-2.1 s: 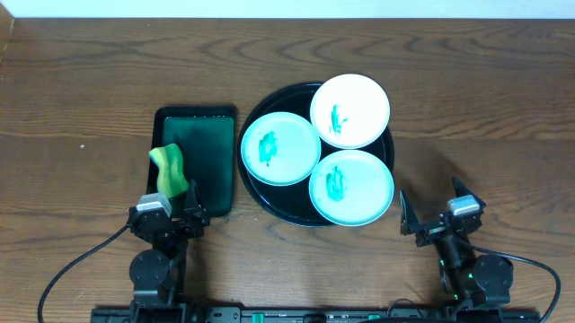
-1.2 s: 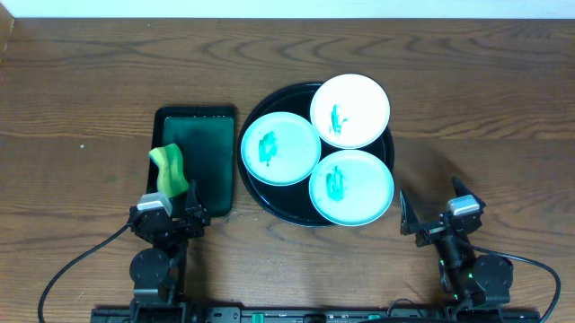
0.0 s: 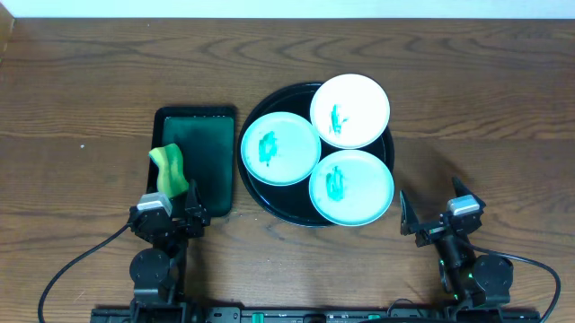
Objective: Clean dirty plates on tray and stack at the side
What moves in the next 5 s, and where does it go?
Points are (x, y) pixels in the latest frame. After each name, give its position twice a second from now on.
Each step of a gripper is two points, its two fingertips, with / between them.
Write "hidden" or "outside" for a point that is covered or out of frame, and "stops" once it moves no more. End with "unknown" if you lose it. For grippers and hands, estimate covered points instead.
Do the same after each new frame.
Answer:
robot's left gripper: (155, 188)/(192, 182) (166, 186)/(202, 183) (163, 161)/(201, 155) (178, 163)/(214, 153) (186, 168)/(220, 157) (187, 168)/(221, 157) (167, 168)/(202, 154) (136, 168)/(167, 150) (155, 174)/(174, 165) (158, 182)/(173, 174) (165, 175)/(167, 175)
robot's right gripper: (402, 191)/(450, 179) (402, 191)/(450, 179) (402, 191)/(450, 179) (402, 191)/(450, 179) (402, 191)/(450, 179) (393, 196)/(438, 178) (375, 212)/(411, 188) (369, 220)/(400, 194) (363, 232)/(389, 201) (361, 236)/(385, 204) (360, 240)/(382, 207)

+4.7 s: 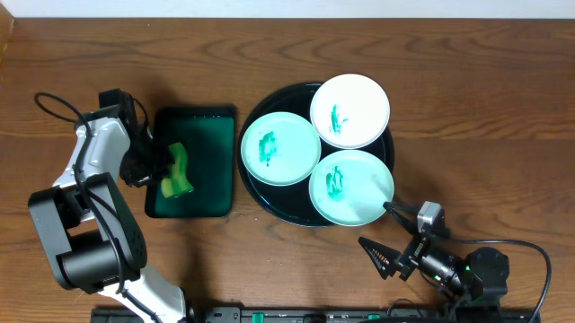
yellow-green sponge: (175, 170) (177, 168) (175, 168) (171, 169) (170, 170) (170, 170) (173, 172) (187, 164) (209, 149) (224, 148) (224, 155)
robot's left gripper: (164, 177)/(167, 175) (167, 175)/(168, 174) (161, 161)/(162, 160) (144, 171)/(180, 159) (158, 168)/(180, 160) (157, 172)/(179, 163) (168, 177)/(182, 171) (179, 170)/(180, 169) (214, 145)/(215, 145) (228, 146)/(229, 146) (217, 156)/(222, 153)
robot's right gripper: (360, 238)/(383, 206) (360, 240)/(382, 207) (360, 240)/(382, 207) (359, 242)/(380, 209) (359, 243)/(379, 210) (358, 245)/(378, 211) (358, 246)/(377, 212) stops

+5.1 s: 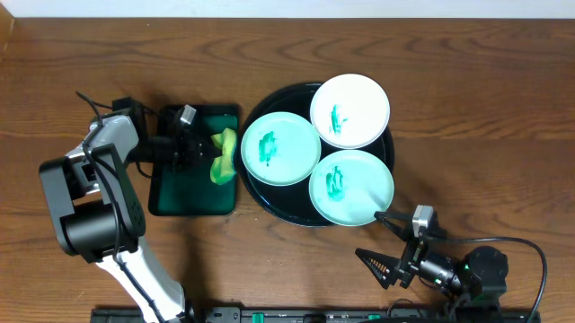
robot's left gripper: (215, 155)/(220, 152) (215, 153)/(224, 147) (198, 151)/(214, 148) (217, 155)/(238, 159) (212, 155)/(231, 158) (214, 157)/(229, 160) (219, 156)/(231, 158) (228, 164)/(229, 164) (226, 149)/(227, 150) (217, 144)/(218, 144) (242, 149)/(244, 149)

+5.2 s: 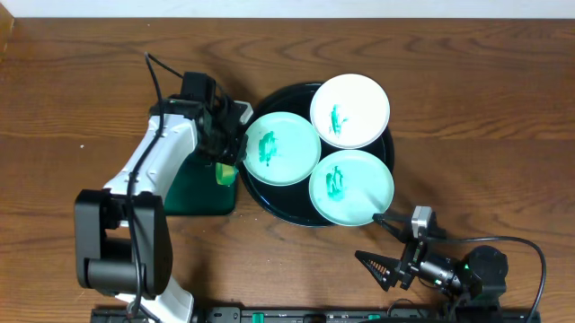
yellow-green sponge: (226, 157) (226, 157) (226, 157) (226, 157) (226, 157) (216, 159) (205, 161) stops
robot's left gripper: (244, 155)/(245, 155) (239, 155)/(240, 156) (236, 155)/(238, 155) (229, 157)/(231, 158) (222, 159)/(224, 159) (205, 165)/(206, 165) (166, 169)/(183, 165) (154, 137)/(188, 132) (168, 136)/(202, 129) (172, 136)/(205, 129) (171, 136)/(208, 129)
robot's right gripper: (357, 252)/(373, 218) (357, 253)/(373, 218) (357, 253)/(372, 219) (357, 253)/(372, 219) (357, 253)/(372, 219) (357, 253)/(372, 219) (357, 253)/(372, 219) (357, 253)/(372, 219) (354, 248)/(367, 231) (364, 213)/(391, 199) (411, 181)/(459, 174)

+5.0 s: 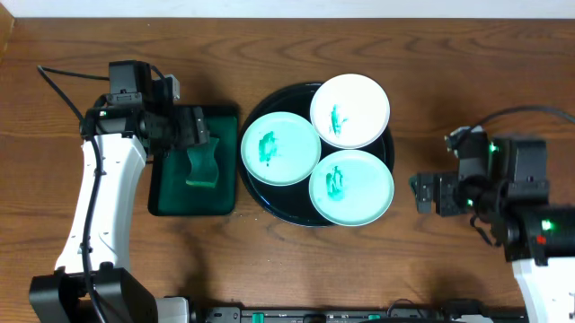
robot's left gripper: (171, 136)/(208, 129) (178, 146)/(198, 143) (182, 147)/(208, 146) (183, 146)/(205, 145) (183, 146)/(205, 145) (183, 146)/(205, 145) (186, 146)/(202, 145) (197, 165)/(215, 164) (200, 165)/(218, 164) (199, 161)/(218, 160) (196, 160)/(212, 159)
robot's right gripper: (411, 181)/(459, 174) (394, 185)/(437, 188) (332, 173)/(373, 162) (313, 155)/(342, 156) (302, 146)/(326, 151) (299, 146)/(320, 150) (313, 151)/(313, 151) stops

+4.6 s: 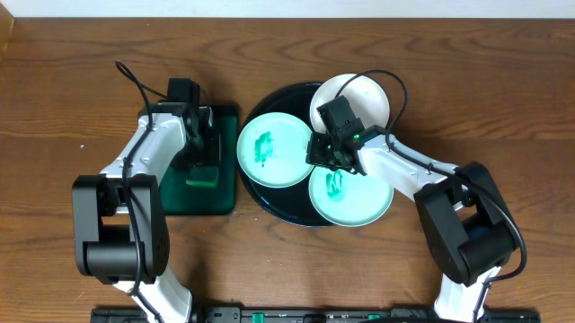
yellow-green sponge: (203, 161) (203, 161) (203, 160) (188, 131) (177, 94) (176, 88) (176, 88) (176, 87) (176, 87) (183, 115) (196, 150)
robot's left gripper: (198, 161)/(216, 160) (197, 160)/(212, 159) (205, 158)/(206, 158) (192, 134)/(194, 134) (173, 97)/(175, 97) (172, 96)/(174, 96) (172, 96)/(174, 96) (172, 96)/(174, 96) (172, 95)/(174, 95) (176, 128)/(178, 128) (195, 145)/(197, 144)

